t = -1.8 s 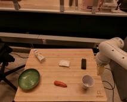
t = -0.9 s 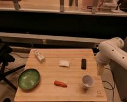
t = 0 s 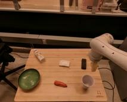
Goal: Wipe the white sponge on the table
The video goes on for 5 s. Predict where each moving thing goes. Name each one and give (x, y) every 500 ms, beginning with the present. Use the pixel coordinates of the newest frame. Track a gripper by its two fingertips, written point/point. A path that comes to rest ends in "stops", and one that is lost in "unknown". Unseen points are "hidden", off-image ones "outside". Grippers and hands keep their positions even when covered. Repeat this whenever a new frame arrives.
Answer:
robot's right gripper: (92, 70)/(88, 57) (90, 69)/(85, 55) (86, 68)/(80, 55) (83, 67)/(76, 55) (80, 67)/(73, 56) (79, 68)/(71, 57) (78, 67)/(70, 57) (78, 68)/(70, 58) (78, 68)/(70, 59) (78, 68)/(68, 59) (77, 68)/(68, 60)

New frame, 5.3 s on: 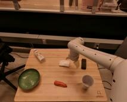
white sponge: (64, 64) (64, 64) (64, 64) (64, 64) (64, 64) (64, 64) (65, 64) (65, 65) (66, 66) (66, 67) (67, 67)
robot's right gripper: (77, 68)/(67, 61) (77, 68)/(67, 61) (75, 69)/(66, 62) (75, 70)/(66, 63) (75, 71)/(65, 64) (75, 72)/(65, 65) (74, 72)/(65, 66) (75, 73)/(65, 66) (73, 72)/(67, 68) (71, 71)/(66, 68) (68, 68)/(67, 68)

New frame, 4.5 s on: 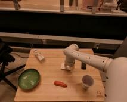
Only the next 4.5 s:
white sponge: (66, 67) (67, 67) (67, 67) (67, 67) (66, 68) (65, 68) (65, 69) (65, 69) (64, 68) (67, 69)
robot's right gripper: (71, 71)/(66, 68) (68, 68)/(67, 68) (67, 68)/(66, 68) (68, 68)/(67, 68) (66, 69)/(65, 69) (65, 69)/(64, 69) (66, 69)/(65, 69) (65, 71)/(64, 71) (66, 70)/(65, 70) (69, 71)/(68, 71)

